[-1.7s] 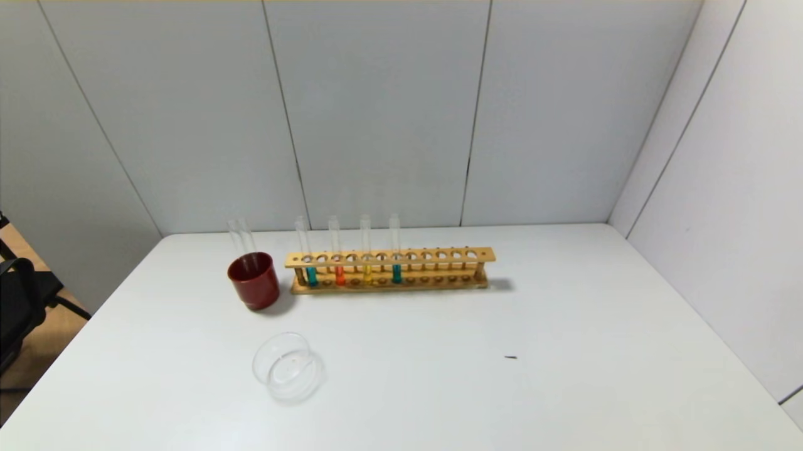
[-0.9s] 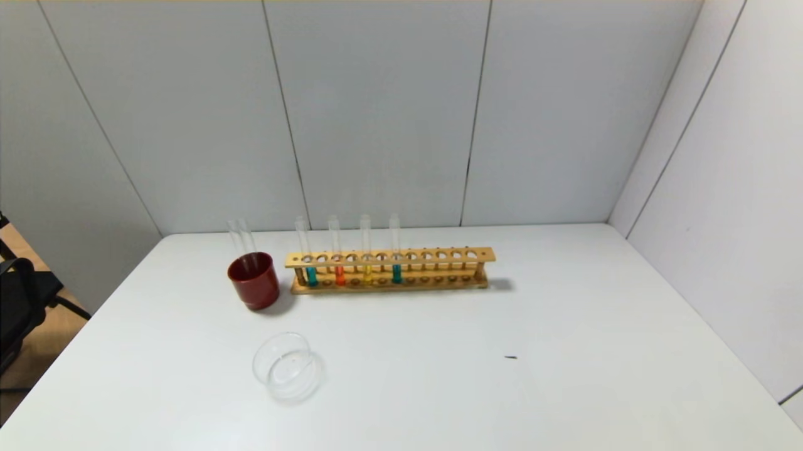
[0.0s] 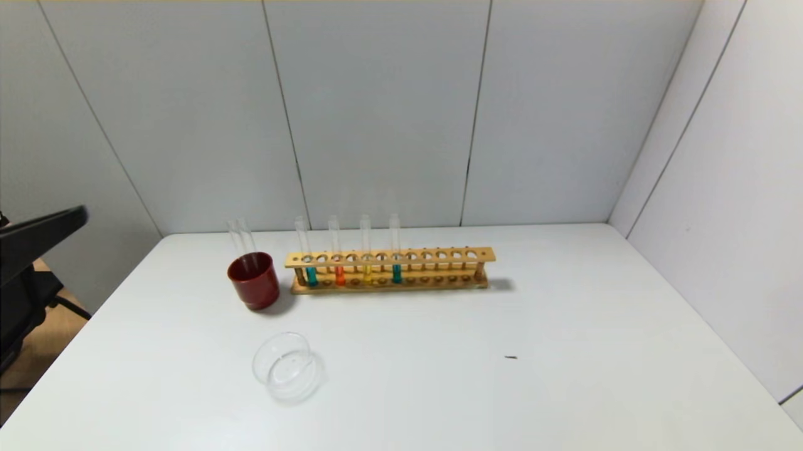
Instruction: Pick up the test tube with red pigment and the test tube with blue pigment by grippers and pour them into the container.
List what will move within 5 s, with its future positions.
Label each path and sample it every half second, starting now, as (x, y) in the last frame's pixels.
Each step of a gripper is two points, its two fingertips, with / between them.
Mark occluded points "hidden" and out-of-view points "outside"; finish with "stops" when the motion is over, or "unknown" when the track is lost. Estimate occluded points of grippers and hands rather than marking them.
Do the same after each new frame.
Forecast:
test tube with blue pigment: (306, 251) (306, 251) (306, 251) (306, 251) (306, 251) (306, 249) (299, 232) (263, 172) (240, 201) (244, 242) (240, 280)
robot's left gripper: (16, 199)/(100, 212) (202, 186)/(260, 196) (250, 218)/(298, 226) (268, 231)/(312, 238) (285, 232)/(319, 238) (304, 237)/(310, 238) (300, 215)/(307, 216) (257, 152)/(265, 154) (233, 186)/(242, 190) (253, 233)/(257, 242) (245, 284)/(246, 295)

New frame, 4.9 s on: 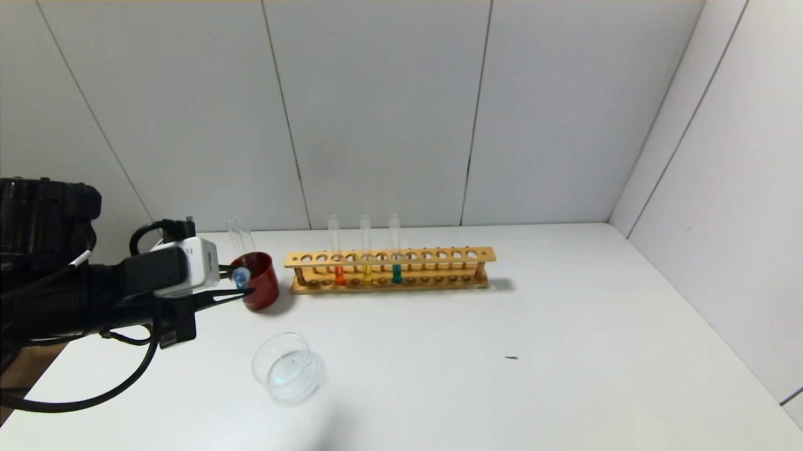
test tube with blue pigment: (241, 277) (234, 302) (228, 322) (228, 304) (243, 288) (246, 286) (245, 287) (247, 292) (253, 293) stops
robot's left gripper: (247, 280)/(249, 291) (228, 296)/(228, 308) (236, 328)/(234, 341) (236, 308)/(233, 319) (249, 292)/(245, 301) (257, 295)/(252, 303) (252, 296)/(247, 303) (257, 300)/(252, 307) (263, 304)/(257, 310) stops

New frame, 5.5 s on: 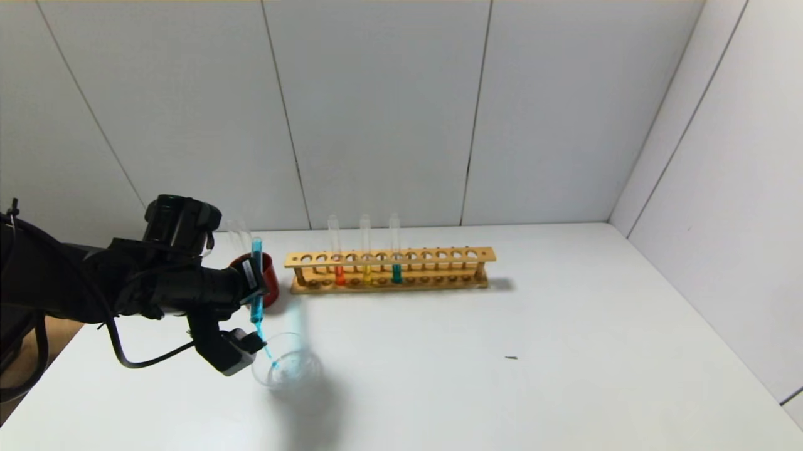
test tube with blue pigment: (257, 283) (261, 282) (262, 280) (265, 278) (267, 272) (267, 270) (265, 276) (213, 237) (194, 215) (205, 210) (238, 220)
robot's left gripper: (265, 295)/(258, 299) (269, 297)/(262, 301) (275, 297)/(268, 301) (269, 294)/(261, 298) (273, 290)/(265, 293) (274, 287)/(265, 290) (275, 294)/(268, 299) (242, 247)/(240, 257) (201, 190)/(209, 198) (204, 183)/(212, 187) (238, 198)/(245, 201)

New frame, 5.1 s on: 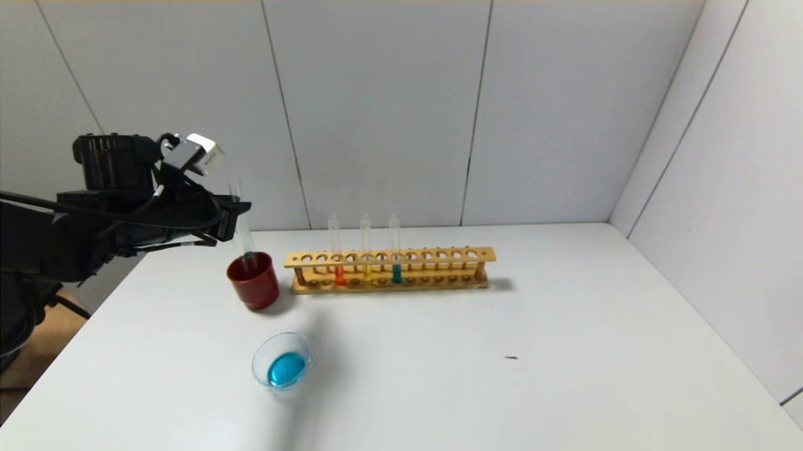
test tube with blue pigment: (242, 222) (250, 244) (253, 249) (254, 253) (255, 254) (255, 254) (255, 254) (255, 254) hidden hidden hidden
robot's left gripper: (241, 204)/(248, 207) (254, 229)/(260, 231) (254, 238)/(264, 243) (238, 226)/(275, 243) (235, 197)/(279, 220) (273, 188)/(316, 217) (297, 206)/(337, 236) (309, 214)/(349, 241) (316, 219)/(355, 241) (324, 223)/(351, 238) (338, 228)/(343, 231)

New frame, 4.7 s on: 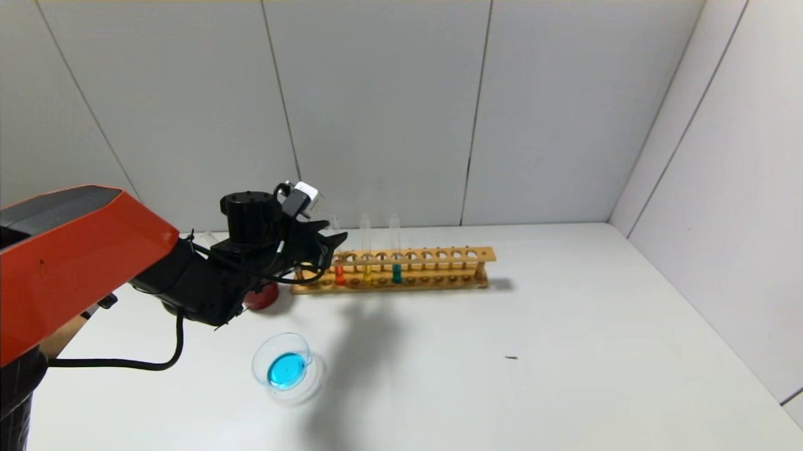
test tube with red pigment: (336, 251) (335, 245) (333, 220) (322, 182) (273, 207) (269, 246) (269, 279) (260, 291) (251, 303) (247, 310) (253, 311)
robot's left gripper: (330, 226)/(346, 236) (339, 226)/(345, 230) (340, 199)/(347, 202) (324, 152)/(332, 156) (279, 188)/(285, 195) (301, 234)/(305, 244) (294, 287)/(296, 299) (283, 307)/(285, 318) (255, 311)/(256, 322) (266, 313)/(265, 323) (271, 317)/(270, 327)

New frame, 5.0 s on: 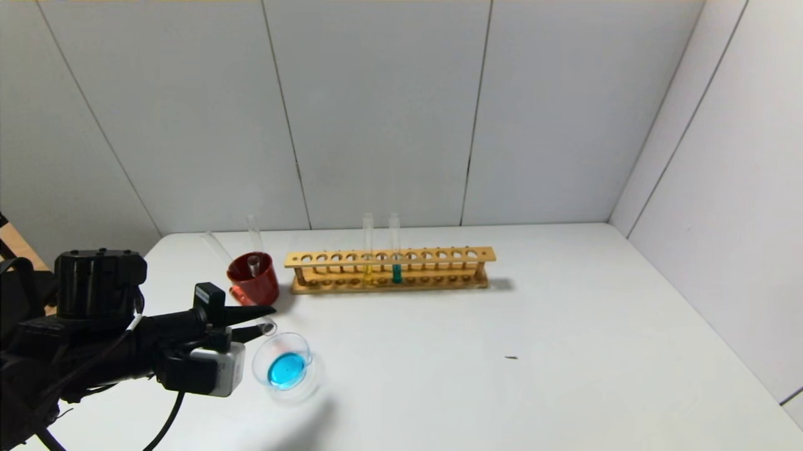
test tube with red pigment: (253, 311) (259, 311) (263, 313) (274, 301) (276, 290) (277, 281) (272, 280) stops
robot's left gripper: (271, 317)/(270, 327) (273, 321)/(272, 331) (279, 327)/(277, 336) (289, 315)/(287, 324) (290, 305)/(288, 313) (289, 297)/(287, 304) (281, 298)/(280, 305) stops

